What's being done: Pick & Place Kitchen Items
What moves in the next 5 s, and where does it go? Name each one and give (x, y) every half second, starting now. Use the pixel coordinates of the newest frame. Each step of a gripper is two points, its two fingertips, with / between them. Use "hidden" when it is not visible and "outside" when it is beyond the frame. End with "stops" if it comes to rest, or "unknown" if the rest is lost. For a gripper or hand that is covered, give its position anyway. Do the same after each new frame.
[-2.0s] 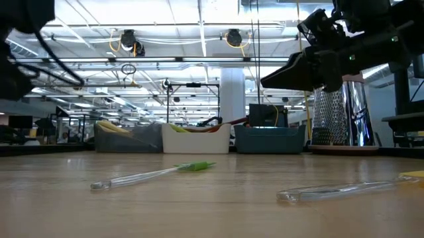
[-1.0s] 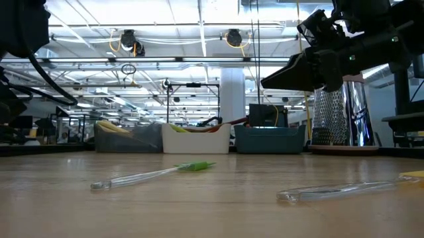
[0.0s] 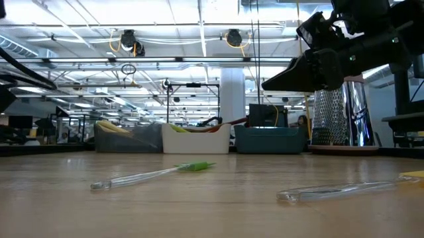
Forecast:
robot's left gripper: outside outside outside outside (37, 150)/(46, 146) outside outside outside outside outside (67, 129)/(67, 129)

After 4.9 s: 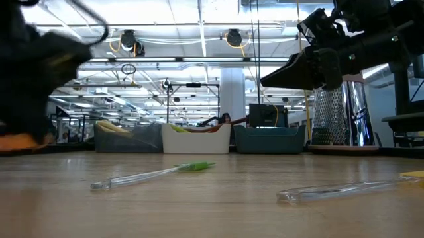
orange spatula with clear handle: (15, 144) (139, 99) (218, 60) (226, 63) (227, 69) (245, 64) (259, 54) (253, 44) (261, 100) (266, 123) hidden
robot's left gripper: (31, 146)/(32, 146) (179, 58)/(179, 57) (213, 26)/(213, 25) (220, 33)/(221, 32) (223, 28)/(223, 28) (218, 42)/(223, 35) (212, 57)/(219, 49) (213, 57)/(219, 51) (212, 62)/(218, 57) (210, 67)/(216, 62) (209, 68)/(215, 64)
robot's right gripper: (263, 83)/(262, 81) (259, 58)/(257, 63) (248, 40)/(244, 49) (219, 63)/(220, 70) (219, 72)/(219, 72) (223, 77)/(223, 78) (256, 62)/(257, 62) (251, 50)/(251, 50) (264, 102)/(264, 102) (274, 123)/(274, 123) (270, 133)/(270, 132)

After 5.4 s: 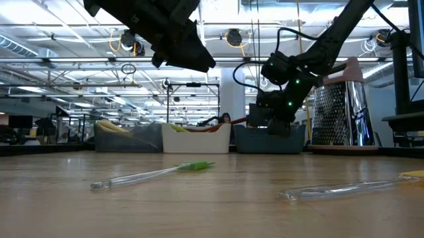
robot's left gripper: (209, 69)/(214, 64) (209, 69)/(215, 64) (210, 67)/(216, 59) (186, 75)/(191, 63) (182, 76)/(186, 64) (194, 69)/(199, 56) (190, 104)/(195, 92) (187, 155)/(199, 147) (190, 182)/(204, 178) (179, 190)/(184, 190) (182, 189)/(182, 189)
robot's right gripper: (270, 135)/(271, 130) (266, 128)/(269, 120) (243, 101)/(247, 100) (255, 108)/(249, 110) (267, 87)/(257, 88) (266, 85)/(257, 87) (266, 85)/(257, 87) (267, 87)/(257, 89) (269, 92)/(259, 93) (269, 93)/(259, 94) (270, 95)/(260, 97)

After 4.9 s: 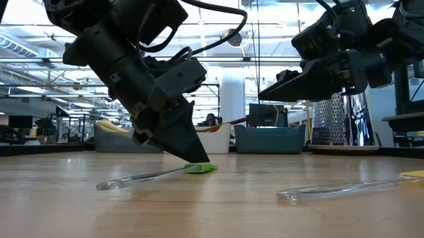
green spatula with clear handle: (156, 176) (132, 177) (159, 167) (163, 164) (158, 159) (151, 154) (144, 148) (144, 148) (144, 148) (177, 143) (231, 132)
robot's left gripper: (181, 190)/(182, 190) (188, 148)/(188, 148) (194, 137)/(194, 137) (200, 132)/(200, 132) (202, 128)/(202, 128) (215, 116)/(215, 116) (213, 117)/(213, 117) (213, 117)/(214, 117) (212, 118)/(215, 117) (209, 123)/(215, 118) (208, 123)/(214, 119)
robot's right gripper: (270, 94)/(260, 96) (271, 96)/(261, 98) (266, 86)/(258, 93) (237, 130)/(235, 139) (211, 141)/(208, 153) (209, 144)/(208, 145) (207, 142)/(206, 143) (205, 133)/(202, 137) (205, 138)/(205, 138) (226, 130)/(226, 130) (266, 118)/(266, 118)

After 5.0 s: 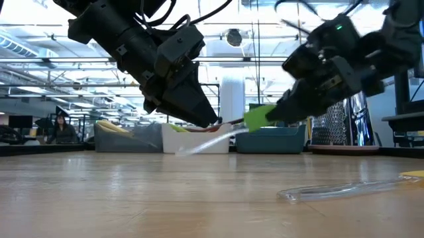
green spatula with clear handle: (231, 132) (255, 120) (279, 109) (275, 123) (268, 129) (274, 134) (277, 136) hidden hidden hidden hidden
robot's left gripper: (208, 123)/(214, 119) (211, 120)/(218, 115) (215, 117)/(222, 111) stops
robot's right gripper: (266, 118)/(266, 118) (296, 97)/(296, 97) (299, 98)/(299, 98) (292, 112)/(293, 112) (279, 120)/(280, 120) (281, 121)/(285, 120) (273, 119)/(277, 117) (291, 125)/(291, 125) (290, 128)/(290, 128) (283, 124)/(283, 124) (260, 113)/(260, 113)

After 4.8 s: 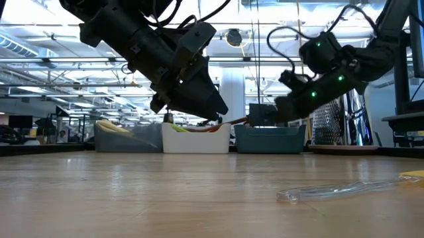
yellow spatula with clear handle: (358, 187) (358, 187) (358, 187) (358, 187) (358, 187) (358, 185) (357, 184) (352, 186) (350, 186) (354, 180) (353, 179)
robot's left gripper: (218, 116)/(225, 110) (218, 116)/(225, 110) (218, 115)/(225, 110) (230, 103)/(237, 96) (238, 95)/(245, 88) stops
robot's right gripper: (271, 120)/(271, 119) (256, 109)/(256, 108) (278, 109)/(270, 110) (361, 84)/(332, 95) outside/(382, 113) outside/(423, 176) outside/(407, 175) outside/(402, 168) outside/(403, 178) outside/(418, 184) outside

